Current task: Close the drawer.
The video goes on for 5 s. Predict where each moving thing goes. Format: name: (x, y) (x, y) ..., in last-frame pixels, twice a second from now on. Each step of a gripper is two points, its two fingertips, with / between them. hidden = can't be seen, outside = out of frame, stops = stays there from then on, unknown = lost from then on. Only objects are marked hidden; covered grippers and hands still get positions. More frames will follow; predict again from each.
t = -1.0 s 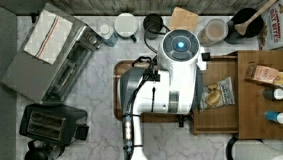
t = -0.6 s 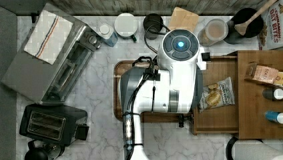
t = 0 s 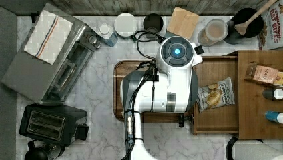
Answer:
wooden drawer with black handle: (216, 94) (216, 94) (216, 94) (216, 94) (218, 94) (225, 94) (241, 94) (258, 94) stops
bag of potato chips: (215, 95) (215, 95) (215, 95) (215, 95) (218, 95) (224, 95) hidden hidden hidden hidden hidden
gripper: (169, 72)/(165, 70) (174, 76)/(170, 75) (171, 81)/(168, 81) (172, 83)/(169, 83) (178, 85)/(174, 86) (187, 85)/(184, 86) (202, 85)/(199, 85) (222, 84)/(219, 84) stops

